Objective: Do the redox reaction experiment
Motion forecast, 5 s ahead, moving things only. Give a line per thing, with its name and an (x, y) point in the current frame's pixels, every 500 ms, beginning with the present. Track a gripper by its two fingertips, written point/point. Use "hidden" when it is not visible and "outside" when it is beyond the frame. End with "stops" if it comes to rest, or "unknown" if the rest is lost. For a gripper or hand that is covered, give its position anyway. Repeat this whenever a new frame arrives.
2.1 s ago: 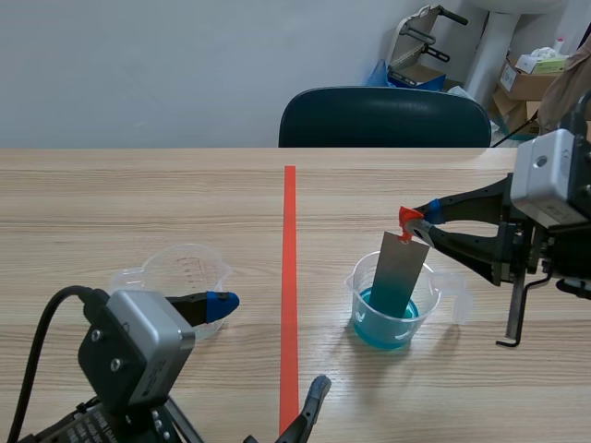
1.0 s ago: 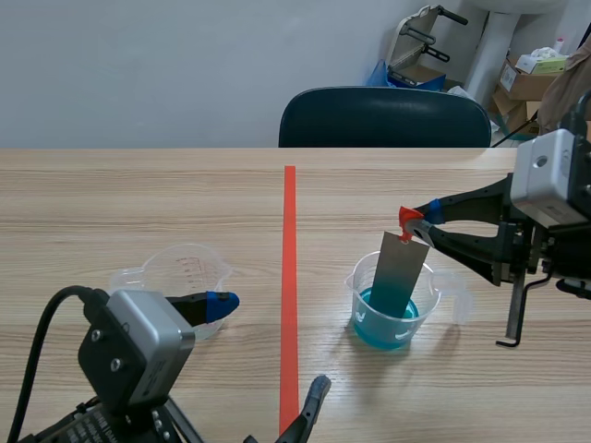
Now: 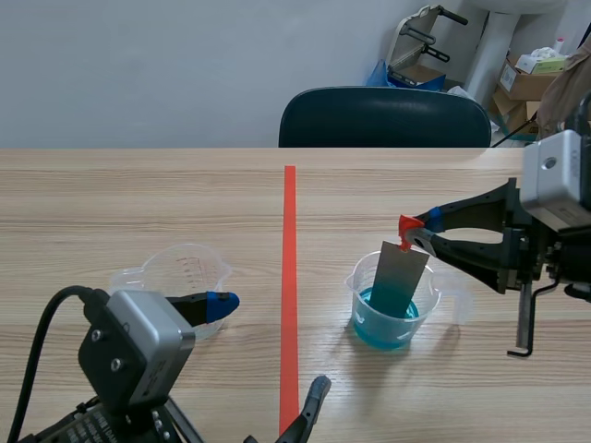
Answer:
metal strip with red tape tab: (399, 274) (421, 224) (426, 197) (426, 177) (419, 174) (412, 170) stops
robot's right gripper: (416, 227)/(416, 226) (444, 159)/(445, 157) (465, 112)/(465, 110) (467, 82)/(467, 80) (445, 67)/(445, 65) stops

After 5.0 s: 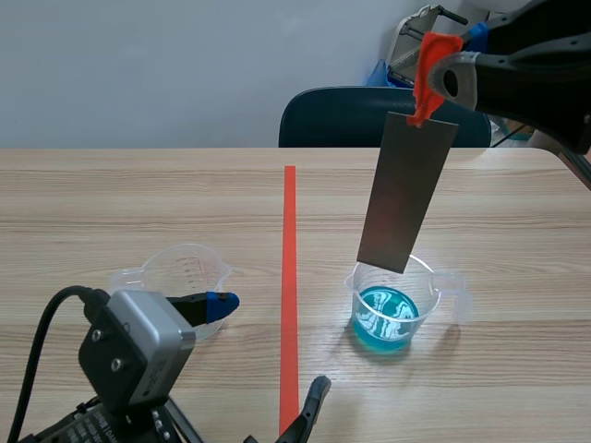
robot's left gripper: (226, 302)/(307, 369) (226, 302)/(307, 369) (226, 302)/(307, 369) (226, 301)/(307, 366) (283, 274)/(283, 274) (312, 255)/(312, 255) (316, 251)/(316, 251) (294, 272)/(294, 272) (175, 305)/(175, 305) (31, 342)/(31, 342) outside/(44, 337)

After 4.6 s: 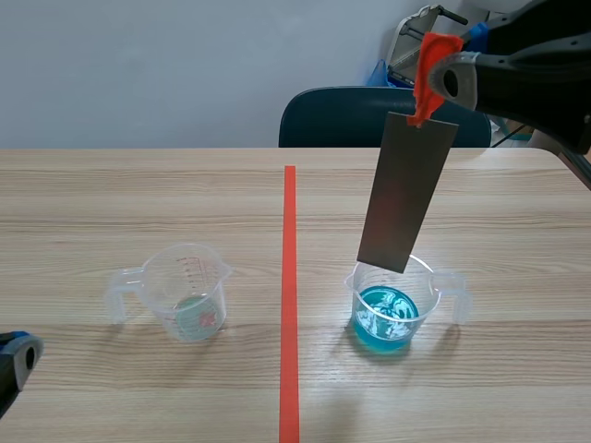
metal strip with red tape tab: (411, 170) (411, 170) (411, 170) (411, 170) (411, 170) (411, 170) (411, 170) (412, 171) (412, 172) (413, 173) (413, 184)
robot's left gripper: (9, 340)/(9, 340) outside/(53, 334) outside/(59, 337) outside/(57, 338) outside/(59, 345) stops

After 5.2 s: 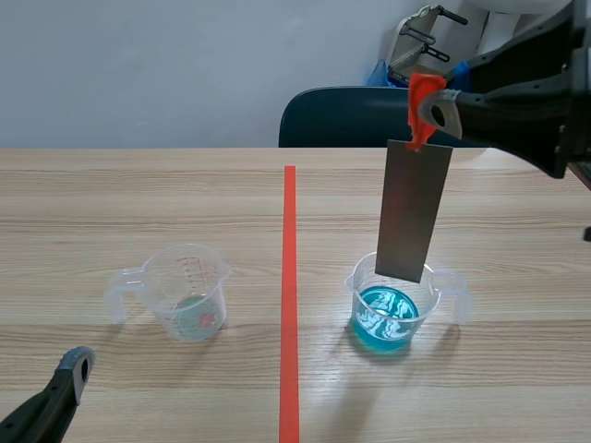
metal strip with red tape tab: (413, 192) (356, 140) (238, 150) (119, 166) (109, 165) stops
robot's right gripper: (430, 101)/(431, 99) (369, 54)/(370, 52) (204, 38)/(205, 36) (79, 62)/(81, 60) (66, 61)/(67, 59) stops

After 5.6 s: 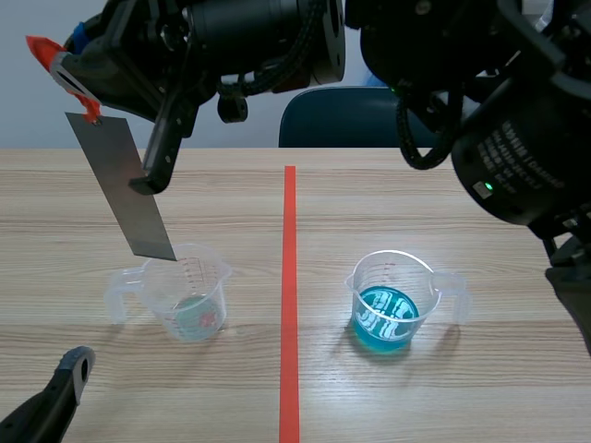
metal strip with red tape tab: (111, 167) (113, 170) (131, 197) (154, 230) (165, 255) (161, 270) (151, 294) (146, 305) stops
robot's right gripper: (69, 63)/(70, 61) (72, 67)/(73, 64) (116, 111)/(117, 109) (130, 165)/(130, 163) (139, 202)/(140, 200) (142, 221)/(145, 203) (130, 284)/(141, 183) (116, 319)/(128, 214) stops

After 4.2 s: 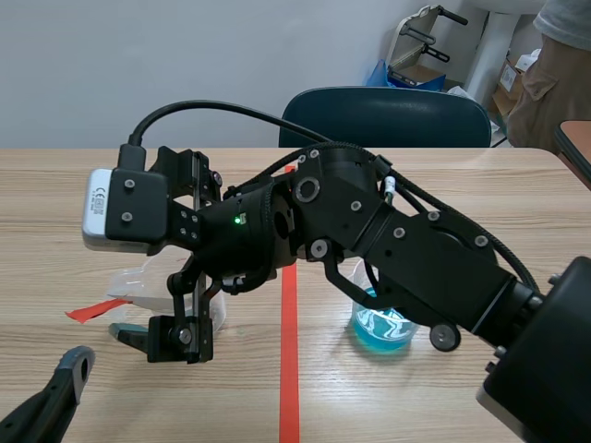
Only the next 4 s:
robot's left gripper: outside/(59, 344) outside/(59, 344) outside/(59, 344) outside/(59, 344) outside/(59, 344) outside/(59, 344) outside/(59, 344) outside/(24, 253) outside/(28, 185)
robot's right gripper: (116, 319)/(128, 214) (115, 318)/(127, 213) (115, 318)/(127, 213) (115, 318)/(127, 213) (115, 318)/(127, 213) (115, 318)/(127, 213) (113, 315)/(127, 208) (159, 297)/(192, 183) (280, 235)/(351, 152)

